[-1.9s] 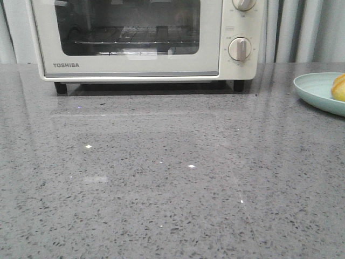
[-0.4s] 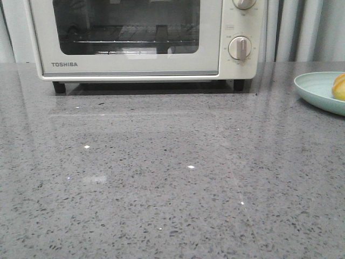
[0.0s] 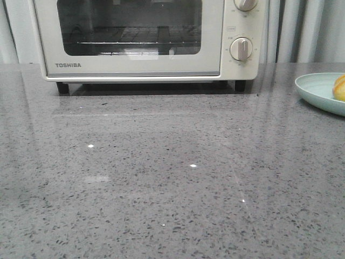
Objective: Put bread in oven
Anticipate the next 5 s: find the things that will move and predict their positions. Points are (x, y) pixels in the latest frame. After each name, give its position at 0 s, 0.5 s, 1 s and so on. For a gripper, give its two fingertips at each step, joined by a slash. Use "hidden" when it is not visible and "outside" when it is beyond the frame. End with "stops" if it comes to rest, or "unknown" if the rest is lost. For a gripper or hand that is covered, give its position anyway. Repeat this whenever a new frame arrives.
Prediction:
oven door with glass window: (127, 33) (127, 33) (127, 33) (127, 34) (127, 35) (127, 36) (127, 56) (125, 95) stops
left gripper: outside outside outside outside outside outside (81, 66)/(88, 55) (64, 132)/(73, 122) (42, 50)/(51, 39) outside outside

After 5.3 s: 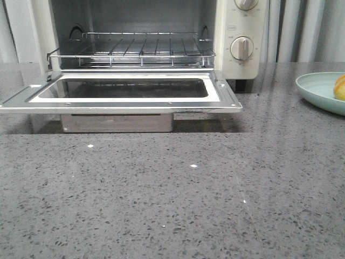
golden croissant: (341, 88) (341, 88) (341, 88) hidden hidden (133, 2) (129, 6) (128, 16) (134, 29) (139, 35) (139, 35)
right gripper: outside outside outside outside outside outside outside (118, 10)/(141, 20) (126, 29)/(145, 30) (134, 40)/(148, 30) outside

